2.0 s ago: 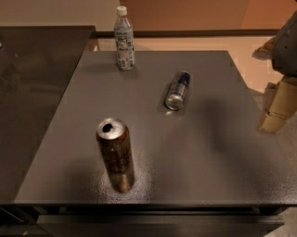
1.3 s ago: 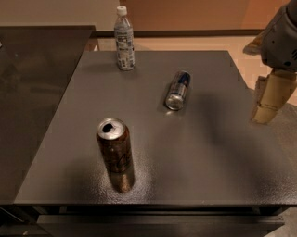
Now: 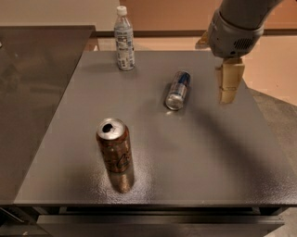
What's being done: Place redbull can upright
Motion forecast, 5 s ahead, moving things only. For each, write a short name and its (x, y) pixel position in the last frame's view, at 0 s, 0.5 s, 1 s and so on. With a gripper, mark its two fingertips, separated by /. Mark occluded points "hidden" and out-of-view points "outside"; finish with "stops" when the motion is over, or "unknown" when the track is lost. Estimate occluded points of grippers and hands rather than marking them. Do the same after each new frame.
robot gripper with beige fingers: (195, 47)/(224, 103) (185, 47)/(220, 99) (174, 47)/(217, 94) (168, 51)/(221, 95) (166, 54)/(224, 99) (165, 54)/(224, 97) (161, 52)/(220, 94) (155, 58)/(216, 93) (149, 64)/(211, 93) (145, 69)/(207, 92) (146, 74)/(207, 93)

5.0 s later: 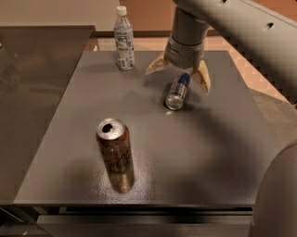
blue and silver Red Bull can: (178, 90) (178, 90) (178, 90) (178, 90) (178, 90) (176, 90) (177, 89) (180, 78) (184, 64) (182, 59) (184, 54)
robot gripper with beige fingers: (146, 74)/(207, 93) (148, 74)/(210, 93) (150, 75)/(210, 93) (152, 76)/(209, 91) (155, 77)/(206, 89) (164, 82)/(194, 89) (167, 83)/(190, 87) (169, 70)/(192, 77) (171, 56)/(194, 63) (169, 50)/(192, 58) (171, 43)/(192, 52)

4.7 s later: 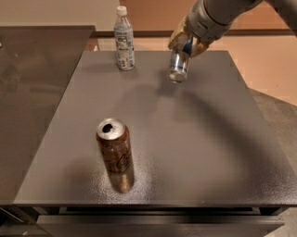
blue and silver Red Bull can: (182, 58) (185, 52) (188, 45) (187, 39) (187, 32) (185, 29) (184, 26) (184, 26) (183, 26) (184, 31) (184, 37)
robot gripper with beige fingers: (169, 48)/(191, 56) (172, 41)/(193, 50) (176, 34)/(194, 43) (175, 27)/(190, 33) (175, 20)/(185, 24) (173, 18)/(182, 18) (171, 15)/(178, 12) (172, 15)/(179, 11) (171, 15)/(179, 11) (172, 22)/(179, 16) (173, 28)/(180, 21)

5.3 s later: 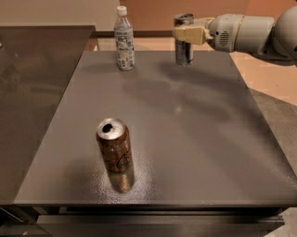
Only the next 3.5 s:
blue and silver Red Bull can: (184, 40) (186, 44) (188, 49) (187, 53) (185, 57) (183, 59) (182, 60) (181, 62)
robot gripper with beige fingers: (173, 33)/(181, 25) (176, 38)/(183, 29) (178, 44)/(185, 34) (176, 49)/(183, 38) (175, 52)/(182, 41) (174, 54)/(181, 44) (174, 55)/(181, 45) (173, 57)/(180, 46)

